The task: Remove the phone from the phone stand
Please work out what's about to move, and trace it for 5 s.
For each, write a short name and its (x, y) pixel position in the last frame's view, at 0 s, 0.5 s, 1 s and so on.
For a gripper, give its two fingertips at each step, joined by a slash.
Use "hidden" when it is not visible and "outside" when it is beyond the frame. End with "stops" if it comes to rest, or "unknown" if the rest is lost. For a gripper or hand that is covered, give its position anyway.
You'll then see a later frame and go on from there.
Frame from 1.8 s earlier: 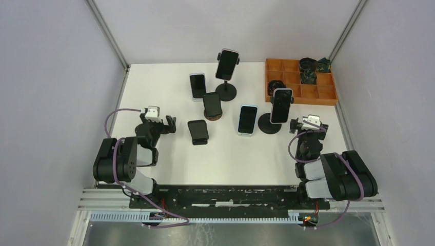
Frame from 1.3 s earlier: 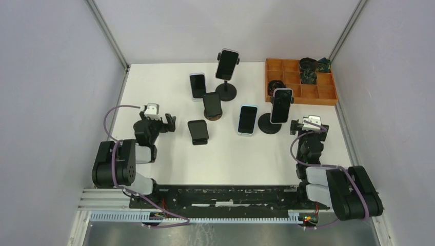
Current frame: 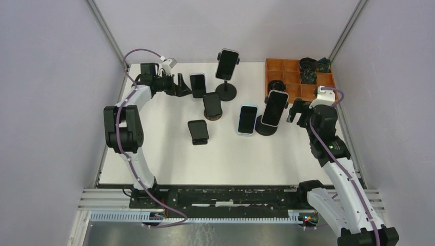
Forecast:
phone in lavender case: (198, 86) (198, 86) (198, 86) (200, 83) (195, 82) (177, 81) (177, 98) (182, 114) (183, 117) (182, 116) (187, 116)
silver folding phone stand: (198, 92) (198, 92) (198, 92) (200, 89) (196, 89) (177, 88) (178, 105) (183, 122) (184, 126) (184, 125) (187, 125)
robot's left gripper: (181, 89)/(191, 92) (185, 88)/(194, 91) (191, 87)/(197, 89) (201, 88)/(203, 89) (198, 89)/(200, 89) (176, 85)/(179, 87) (180, 107)/(182, 111) (186, 120)/(186, 124) (187, 123)/(187, 127) (186, 122)/(187, 126) (186, 118)/(187, 128)
robot's right gripper: (291, 109)/(313, 113) (298, 88)/(322, 92) (259, 88)/(280, 85) (230, 99)/(249, 92) (226, 104)/(243, 96) (219, 107)/(231, 99) (206, 117)/(213, 105) (201, 138)/(202, 122) (193, 140)/(193, 124) (186, 129)/(186, 127) (189, 128)/(189, 127)

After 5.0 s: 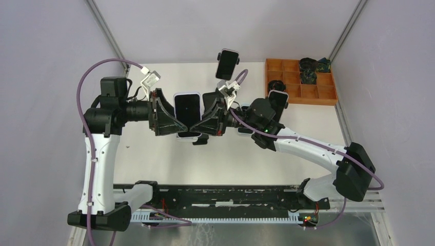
phone in lavender case: (188, 116) (207, 133) (202, 137) (191, 135) (184, 131) (182, 131) (185, 136) (188, 128) (199, 109) (219, 130) (228, 167)
silver folding phone stand: (188, 125) (205, 144) (201, 150) (190, 149) (184, 146) (181, 145) (181, 149) (182, 149) (183, 150) (183, 150) (182, 154)
robot's left gripper: (186, 118)/(187, 127) (179, 107)/(184, 129) (179, 114)/(183, 139) (183, 120)/(184, 141) (185, 126)/(186, 140) (185, 136)/(185, 137) (186, 141)/(186, 143) (187, 141)/(187, 142) (189, 143)/(189, 145) (188, 147)/(188, 148) (186, 145)/(186, 146)
robot's right gripper: (190, 129)/(190, 127) (213, 148)/(212, 145) (203, 151)/(202, 150) (196, 148)/(194, 147) (188, 146)/(187, 144) (184, 144)/(183, 142) (183, 147)/(186, 132) (183, 135)/(187, 122) (186, 123)/(187, 119) (213, 116)/(214, 114) (228, 172)/(229, 171)

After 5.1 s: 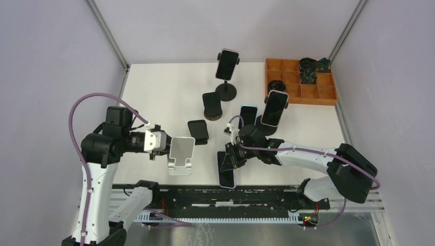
phone in lavender case: (226, 170) (218, 164) (218, 161) stops
silver folding phone stand: (181, 156) (181, 155) (181, 155) (182, 152) (182, 150) (181, 151) (181, 155) (192, 154) (194, 155) (195, 152) (191, 135)
robot's left gripper: (186, 146)/(185, 147) (185, 146)/(185, 147) (186, 145)/(186, 146) (186, 141)/(186, 142) (187, 136)/(187, 137) (188, 138)/(188, 139) (188, 141)/(188, 142) (186, 139)/(184, 157) (186, 141)/(186, 155) (188, 145)/(188, 145) (183, 128)/(183, 128)
robot's right gripper: (221, 169)/(223, 168) (213, 162)/(215, 162) (211, 155)/(222, 152) (212, 144)/(224, 137) (205, 166)/(204, 148) (189, 158)/(189, 143) (184, 153)/(184, 153) (195, 150)/(195, 150) (196, 153)/(196, 153) (194, 151)/(194, 150) (204, 143)/(211, 128)

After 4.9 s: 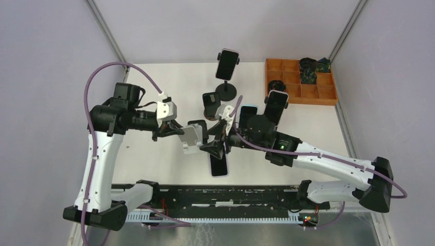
silver folding phone stand: (192, 139) (190, 106) (191, 89) (191, 81) stops
robot's left gripper: (184, 131)/(184, 131) (185, 98)/(185, 98) (188, 83)/(188, 83) (187, 77)/(187, 77) (183, 73)/(193, 80) (158, 79)/(171, 89) (174, 130)/(180, 141) (181, 129)/(185, 139) (188, 129)/(191, 139) (193, 127)/(197, 137) (195, 131)/(197, 137)
robot's right gripper: (200, 147)/(205, 132) (220, 136)/(232, 119) (226, 138)/(238, 123) (225, 137)/(239, 124) (225, 135)/(239, 123) (228, 135)/(241, 121) (229, 137)/(242, 123) (229, 137)/(242, 123) (225, 138)/(238, 124) stops

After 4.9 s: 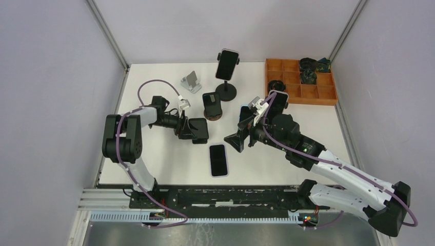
black phone: (198, 128) (199, 120) (198, 122) (194, 128) (192, 131) (194, 130) (195, 130) (206, 137) (197, 145) (192, 149) (190, 147)
black folding phone stand: (199, 135) (200, 128) (199, 130) (194, 137) (193, 141) (195, 141) (196, 143) (204, 152) (196, 160) (192, 164) (191, 162)
robot's left gripper: (194, 132)/(197, 138) (196, 128)/(197, 130) (196, 130)/(196, 131) (189, 140)/(189, 141) (188, 141)/(188, 142) (191, 141)/(191, 143) (190, 128)/(193, 142) (180, 117)/(185, 140) (184, 121)/(186, 145) (182, 124)/(183, 150) (178, 119)/(180, 148)
robot's right gripper: (225, 137)/(238, 124) (224, 138)/(237, 125) (222, 138)/(234, 126) (213, 142)/(223, 130) (199, 145)/(204, 133) (195, 141)/(197, 135) (197, 139)/(197, 137) (208, 146)/(206, 144) (201, 157)/(199, 154) (194, 160)/(192, 157) (196, 155)/(194, 152)

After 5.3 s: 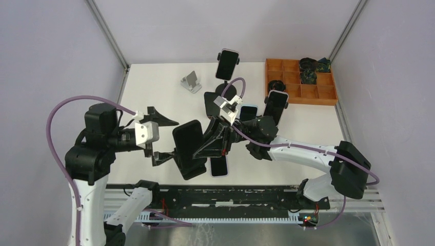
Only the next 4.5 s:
phone in lavender case: (218, 160) (218, 160) (218, 160) (218, 160) (218, 160) (218, 160) (218, 160) (218, 160) (218, 160) (210, 156)
black phone: (190, 145) (185, 138) (189, 132) (194, 126) (206, 119) (223, 130) (239, 156) (240, 164) (234, 160) (223, 160)
black folding phone stand: (190, 160) (183, 153) (182, 149) (182, 146) (183, 144) (183, 145) (182, 150) (181, 155) stops
robot's left gripper: (180, 124)/(183, 151) (186, 140)/(186, 142) (186, 136)/(186, 137) (187, 135)/(187, 137) (188, 136)/(188, 137) (188, 135)/(188, 136) (187, 137)/(187, 138) (186, 140)/(186, 142) stops
robot's right gripper: (192, 155)/(190, 152) (186, 150)/(185, 147) (184, 150)/(183, 137) (184, 136)/(187, 120) (188, 122)/(190, 117) (213, 112)/(214, 110) (240, 167)/(241, 166) (234, 164)/(235, 163) (229, 158)/(230, 158) (214, 158)/(216, 158)

